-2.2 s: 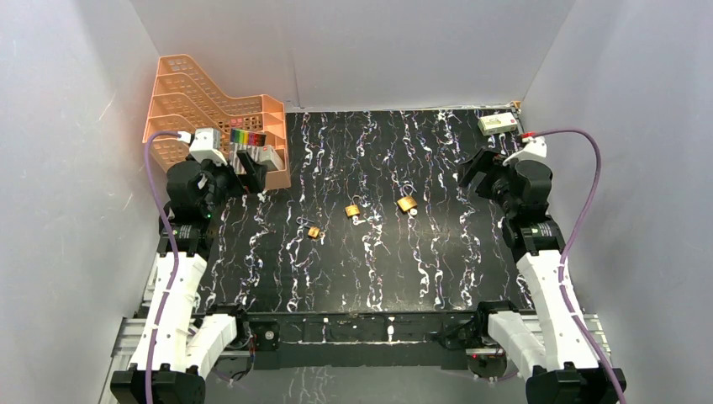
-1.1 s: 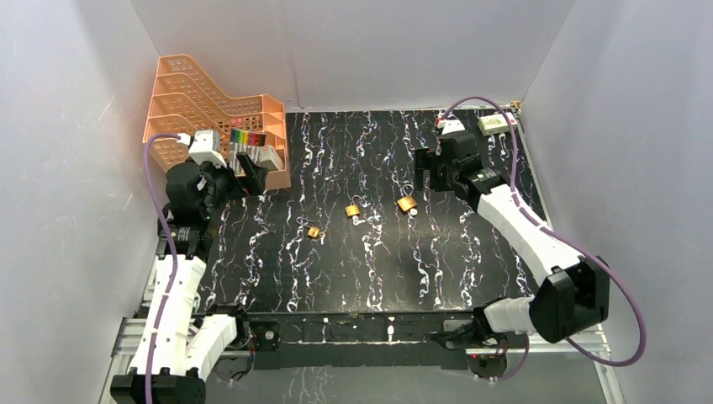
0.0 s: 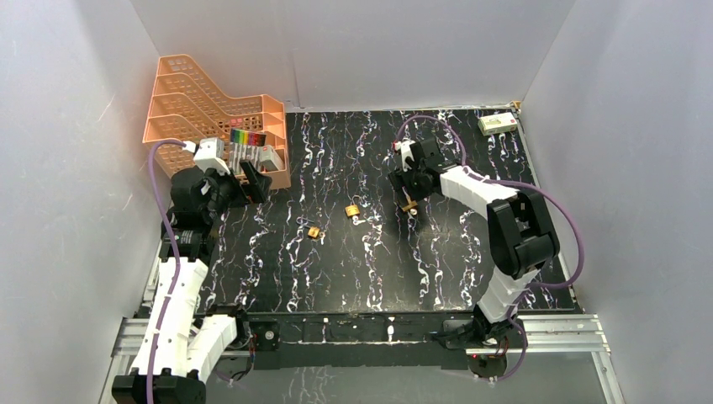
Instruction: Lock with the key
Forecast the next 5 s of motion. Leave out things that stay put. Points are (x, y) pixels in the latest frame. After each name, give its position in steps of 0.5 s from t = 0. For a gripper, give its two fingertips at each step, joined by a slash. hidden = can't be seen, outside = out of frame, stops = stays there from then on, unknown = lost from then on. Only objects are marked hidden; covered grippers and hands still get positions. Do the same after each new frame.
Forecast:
large brass padlock: (407, 202) hidden hidden hidden (379, 200) (377, 201) (376, 202) (375, 203) (376, 207) (378, 196) (380, 152)
robot's left gripper: (238, 180)/(270, 177) (238, 182)/(270, 178) (238, 182)/(270, 179) (270, 176)/(294, 181) (323, 192)/(319, 211) (341, 175)/(338, 200) (362, 184)/(354, 209) (366, 187)/(361, 199) (367, 195)/(366, 196) (368, 193)/(367, 195) (365, 139)/(365, 140)
robot's right gripper: (399, 202)/(419, 193) (400, 209)/(415, 203) (400, 209)/(413, 203) (389, 194)/(401, 187) (379, 210)/(384, 202) (380, 213)/(380, 205) (380, 214)/(379, 206) (380, 215)/(379, 206) (381, 218)/(381, 209) (379, 199)/(385, 177) (381, 174)/(390, 144)

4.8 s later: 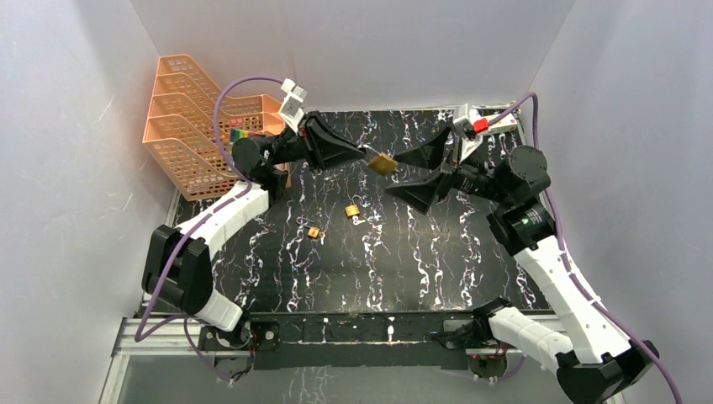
large brass padlock: (380, 162) (379, 143) (376, 141) (373, 138) (375, 134) (374, 133) (374, 142) (385, 163) stops
robot's left gripper: (367, 151)/(366, 152) (364, 129)/(364, 131) (363, 127)/(363, 128) (361, 124)/(361, 125) (360, 120)/(360, 121) (360, 118)/(359, 120) (359, 112)/(354, 129) (344, 138)/(330, 153) (368, 161)/(353, 169) (370, 155)/(362, 158) (374, 162)/(370, 163)
robot's right gripper: (384, 186)/(393, 156) (377, 160)/(387, 129) (372, 149)/(380, 129) (371, 144)/(374, 136) (369, 148)/(375, 131) (367, 144)/(371, 133) (370, 144)/(371, 142) (388, 166)/(386, 163) stops

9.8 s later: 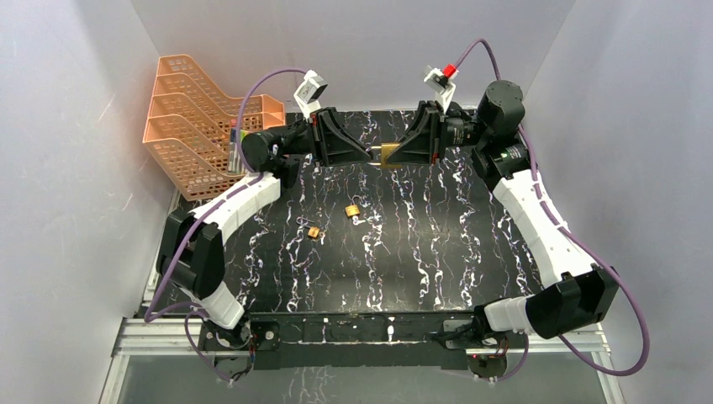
large brass padlock: (385, 156) (375, 161) (371, 161) (372, 157) (371, 155) stops
robot's left gripper: (373, 154)/(372, 155) (364, 148)/(363, 149) (360, 146)/(360, 147) (361, 143)/(360, 144) (360, 141)/(360, 142) stops
robot's right gripper: (384, 159)/(383, 156) (398, 175)/(390, 155) (392, 164)/(393, 150) (392, 164)/(396, 154) (389, 169)/(392, 161) (374, 176)/(375, 172) (370, 179)/(370, 179) (380, 182)/(390, 165) (376, 172)/(384, 161) (375, 166)/(381, 158) (376, 163)/(376, 163)

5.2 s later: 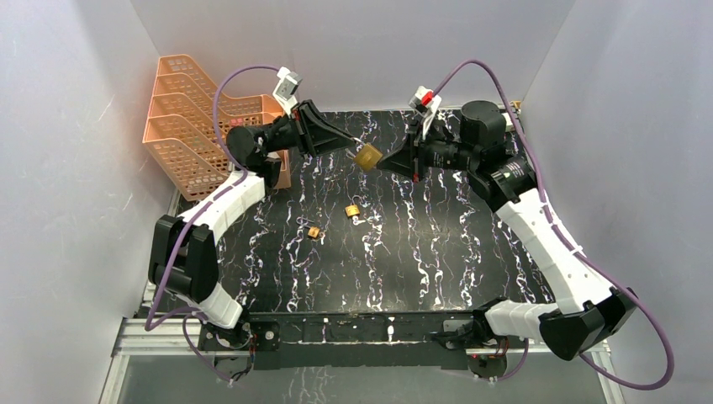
large brass padlock: (367, 155) (369, 156) (357, 139) (353, 129) (370, 141) hidden hidden hidden hidden hidden hidden
robot's left gripper: (355, 138)/(355, 139) (359, 137)/(358, 138) (348, 122)/(347, 123) (334, 109)/(334, 111) (367, 125)/(368, 126) (376, 149)/(378, 149) (375, 163)/(377, 163) (378, 163)/(380, 163) (380, 167)/(382, 167) (379, 167)/(386, 166) (370, 165)/(392, 163)
robot's right gripper: (377, 163)/(377, 163) (381, 164)/(381, 164) (391, 177)/(391, 177) (401, 187)/(401, 187) (405, 183)/(405, 183) (434, 162)/(434, 162) (421, 173)/(421, 173) (399, 174)/(399, 174) (397, 178)/(397, 178) (394, 180)/(394, 180) (394, 176)/(409, 179)

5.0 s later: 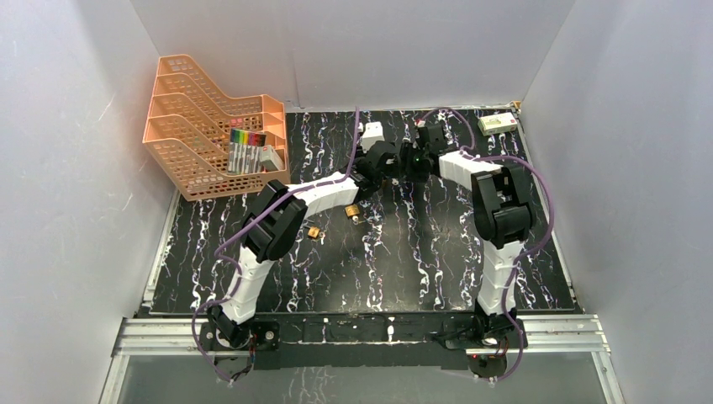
robot's left gripper: (371, 165)/(391, 163) (353, 157)/(385, 155) (327, 177)/(353, 181) (320, 196)/(347, 201) (291, 177)/(320, 177) (280, 191)/(305, 189) (283, 198)/(306, 196) (282, 199)/(306, 198) (283, 199)/(307, 198) (300, 190)/(316, 194) (323, 195)/(320, 213)
robot's right gripper: (392, 176)/(405, 179) (406, 139)/(434, 146) (432, 56)/(449, 69) (402, 59)/(413, 79) (354, 134)/(379, 143) (329, 203)/(353, 200) (342, 215)/(360, 211) (344, 217)/(361, 213) (349, 213)/(360, 210) (347, 215)/(358, 212) (343, 210)/(352, 204)

